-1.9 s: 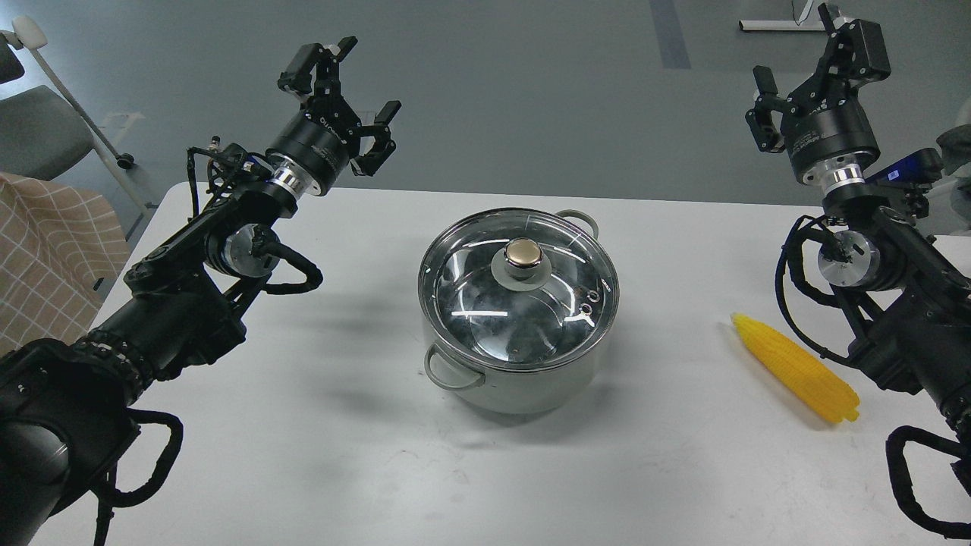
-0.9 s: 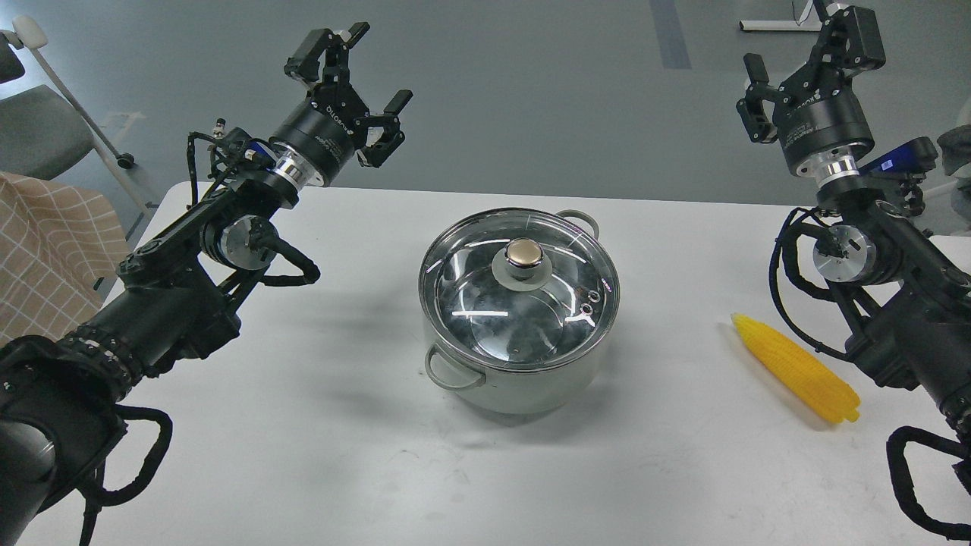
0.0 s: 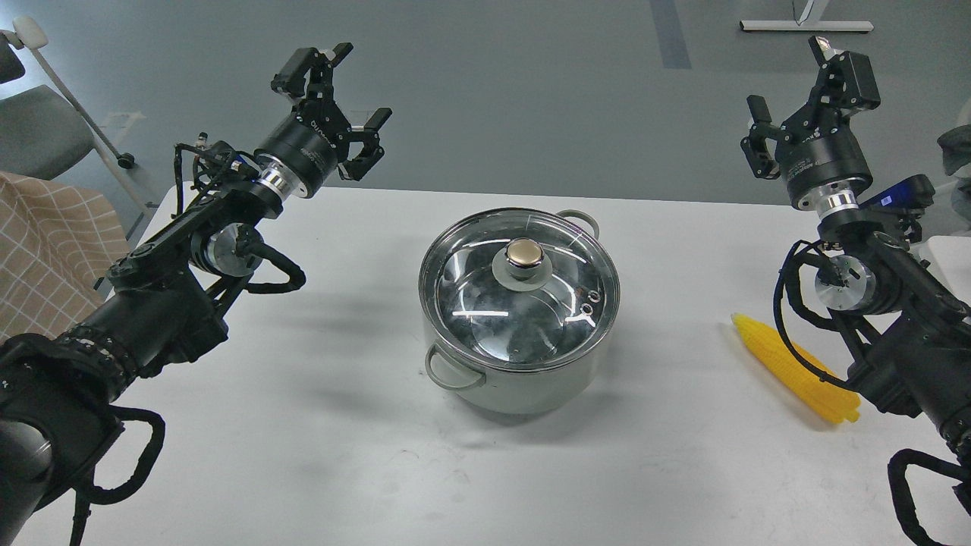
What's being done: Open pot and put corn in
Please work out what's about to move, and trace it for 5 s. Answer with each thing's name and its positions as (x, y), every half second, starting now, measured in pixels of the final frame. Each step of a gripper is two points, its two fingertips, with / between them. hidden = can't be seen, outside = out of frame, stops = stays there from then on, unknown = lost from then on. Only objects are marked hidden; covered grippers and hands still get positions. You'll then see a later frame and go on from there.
robot's left gripper: (343, 50)/(382, 109) (312, 34)/(359, 89) (335, 1)/(369, 63) outside/(423, 4) (527, 144)/(490, 83) (528, 266)/(500, 204) (543, 278)/(512, 226) (544, 271)/(517, 229) (544, 275)/(516, 232) (540, 272)/(521, 242) (542, 266)/(524, 239)
robot's right gripper: (811, 43)/(752, 97) (827, 52)/(769, 106) (840, 54)/(782, 107) (846, 53)/(788, 107) (842, 54)/(784, 108) (837, 67)/(780, 119) (831, 75)/(775, 127) (829, 85)/(775, 136) stops

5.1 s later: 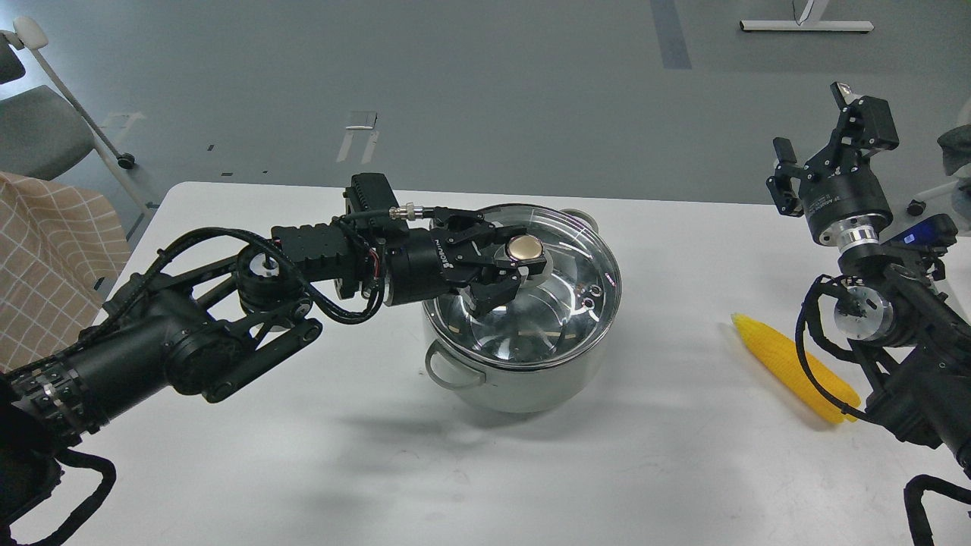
glass lid with gold knob: (520, 281) (504, 249) (322, 170) (250, 233) (231, 301) (235, 335) (242, 341) stops
robot's left gripper: (541, 264)/(524, 238) (510, 222)/(492, 192) (332, 153)/(309, 126) (255, 218)/(228, 197) (236, 299)/(210, 283) (246, 317)/(219, 303) (251, 321)/(219, 305) (250, 308)/(202, 284) (205, 103)/(154, 98) outside/(250, 24) (300, 1)/(330, 64)
robot's right gripper: (832, 88)/(778, 138) (835, 88)/(780, 138) (832, 88)/(778, 139) (830, 100)/(776, 149) (828, 109)/(775, 158) (826, 113)/(774, 161) (825, 115)/(773, 164) (829, 114)/(776, 163) (919, 39)/(855, 97) outside/(886, 7) (871, 116)/(898, 144)

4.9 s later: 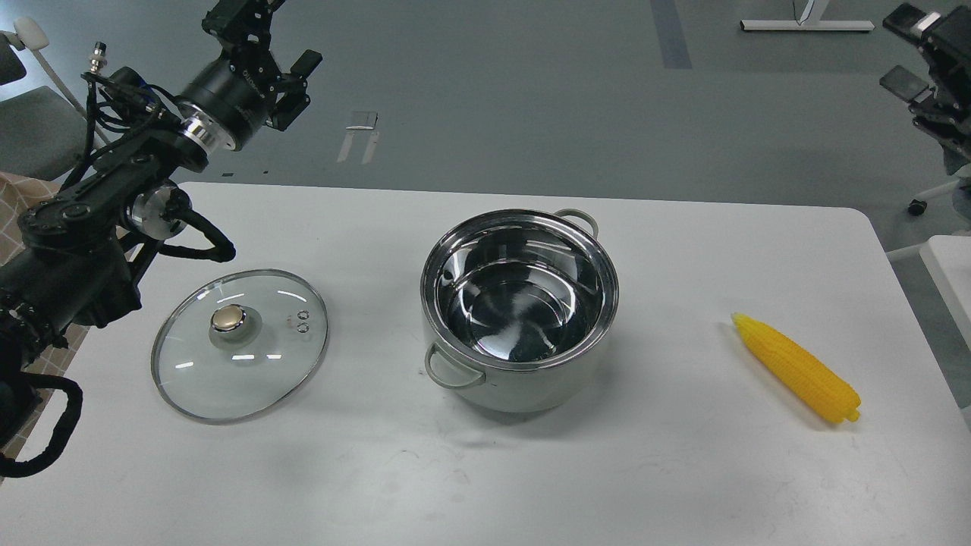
yellow corn cob: (797, 370) (797, 370) (797, 370) (797, 370) (798, 364) (829, 251) (749, 133) (613, 164) (532, 244) (521, 271) (514, 288)
robot's left gripper: outside/(321, 58) (328, 6)/(356, 69) (343, 9)/(371, 71) (345, 6)/(374, 69) (344, 5)/(373, 68) (348, 3)/(377, 67) outside/(377, 61) outside/(379, 61) stops
robot's right gripper: (878, 65)/(889, 108) (854, 329)/(907, 315) (804, 369)/(852, 350) (782, 385)/(808, 373) (789, 381)/(799, 377) (823, 267)/(835, 260) (746, 142)/(758, 133) (572, 208)/(580, 196) (540, 267)/(547, 255) (527, 294)/(535, 282) (518, 315)/(528, 299)

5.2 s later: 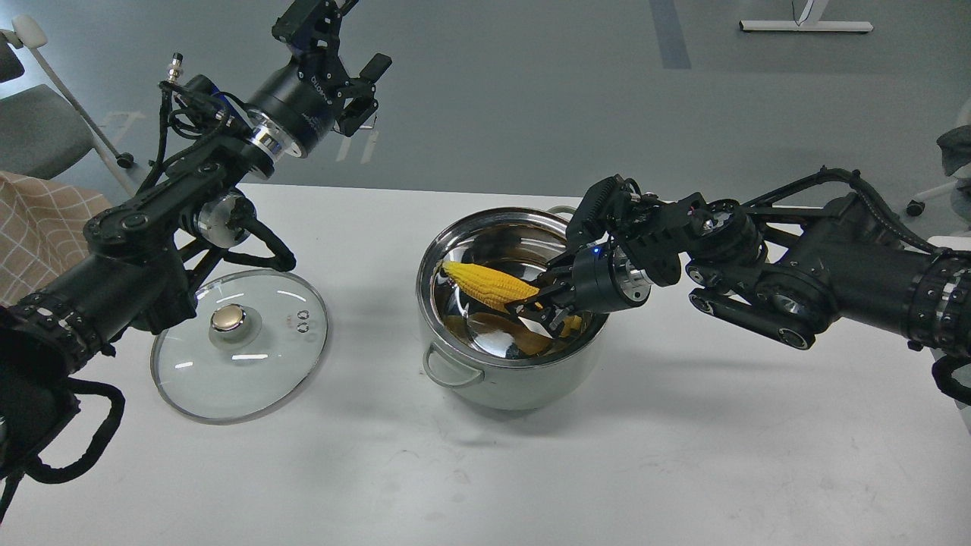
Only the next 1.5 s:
yellow corn cob: (511, 294) (513, 306) (514, 314) (514, 314)
robot's left gripper: outside/(383, 57) outside/(383, 58) outside/(378, 57) (341, 8)/(369, 71)
robot's right gripper: (517, 320)/(528, 301) (516, 332)/(542, 288) (530, 184)/(570, 147) outside

